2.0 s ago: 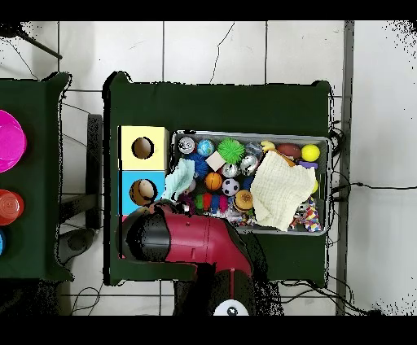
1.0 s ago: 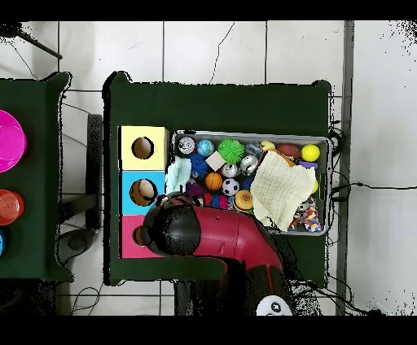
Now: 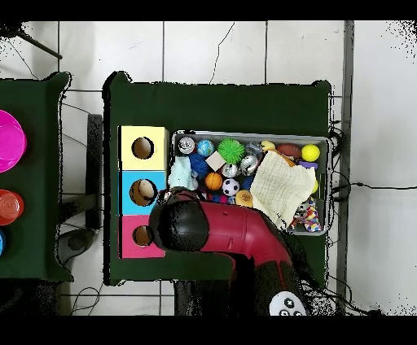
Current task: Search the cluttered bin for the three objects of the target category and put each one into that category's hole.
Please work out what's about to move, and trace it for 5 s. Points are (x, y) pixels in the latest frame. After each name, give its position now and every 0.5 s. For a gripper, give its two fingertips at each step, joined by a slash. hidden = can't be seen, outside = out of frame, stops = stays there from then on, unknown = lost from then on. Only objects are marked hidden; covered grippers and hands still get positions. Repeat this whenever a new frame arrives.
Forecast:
gripper: (177, 192)/(192, 191) (177, 189)/(192, 189) (176, 181)/(191, 180) (180, 169)/(195, 168) (182, 160)/(196, 159) (182, 150)/(196, 149) (180, 137)/(195, 136) (183, 120)/(198, 119) (189, 107)/(204, 106) (206, 106)/(219, 106) (237, 106)/(251, 106)

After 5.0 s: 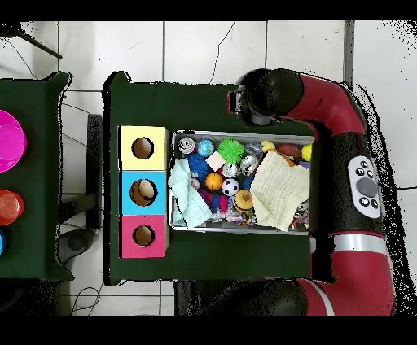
gripper: (239, 106)/(252, 106) (249, 103)/(263, 104) (239, 104)/(253, 105) (234, 109)/(247, 109) (237, 115)/(249, 115) (243, 120)/(255, 121) (246, 126)/(259, 126) (244, 127)/(257, 127) (236, 130)/(248, 130) (238, 131)/(250, 130) (246, 135)/(258, 135)

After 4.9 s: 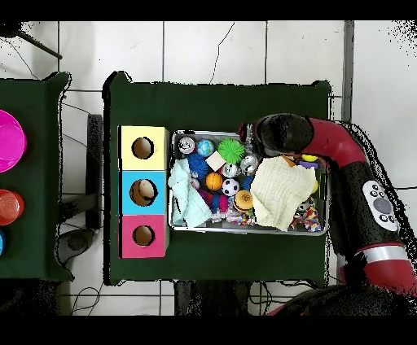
gripper: (241, 132)/(253, 132) (253, 141)/(265, 141) (257, 147)/(268, 147) (253, 147)/(265, 146) (250, 150)/(262, 149) (249, 147)/(260, 146) (243, 144)/(254, 143) (243, 144)/(246, 144) (241, 145)/(244, 144) (239, 148)/(242, 148) (235, 151)/(238, 151)

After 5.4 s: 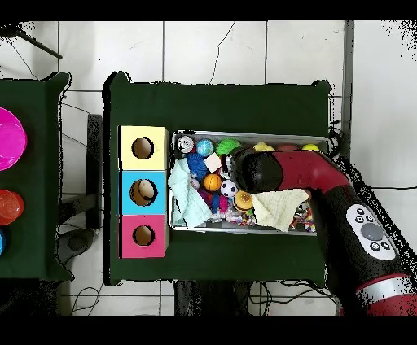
gripper: (233, 155)/(236, 154) (226, 164)/(229, 163) (216, 181)/(219, 180) (207, 197)/(210, 196) (191, 210)/(194, 210) (176, 221)/(180, 221) (164, 227)/(167, 227) (158, 230)/(161, 230) (162, 229)/(165, 229) (161, 228)/(164, 229) (145, 228)/(149, 228)

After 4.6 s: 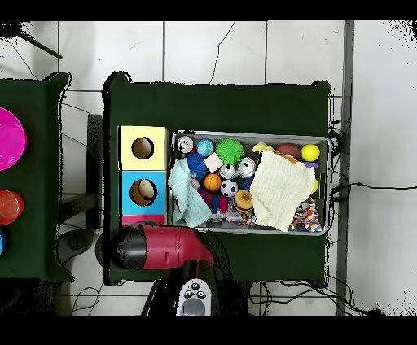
gripper: (157, 229)/(161, 229) (138, 225)/(141, 225) (132, 214)/(135, 215) (132, 214)/(136, 215) (132, 214)/(135, 214) (132, 214)/(133, 214) (131, 211)/(131, 211) (133, 193)/(133, 193) (140, 177)/(140, 177) (145, 176)/(145, 176) (144, 178)/(144, 178)

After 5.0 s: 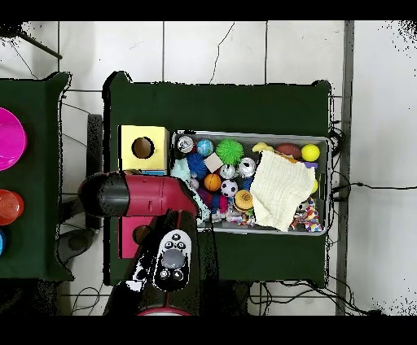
gripper: (144, 178)/(144, 178) (145, 177)/(145, 177) (146, 177)/(146, 177) (146, 177)/(146, 177) (147, 178)/(147, 178) (146, 177)/(146, 177) (161, 173)/(161, 173) (179, 171)/(179, 171) (182, 154)/(182, 154) (176, 140)/(187, 141) (180, 132)/(193, 134)

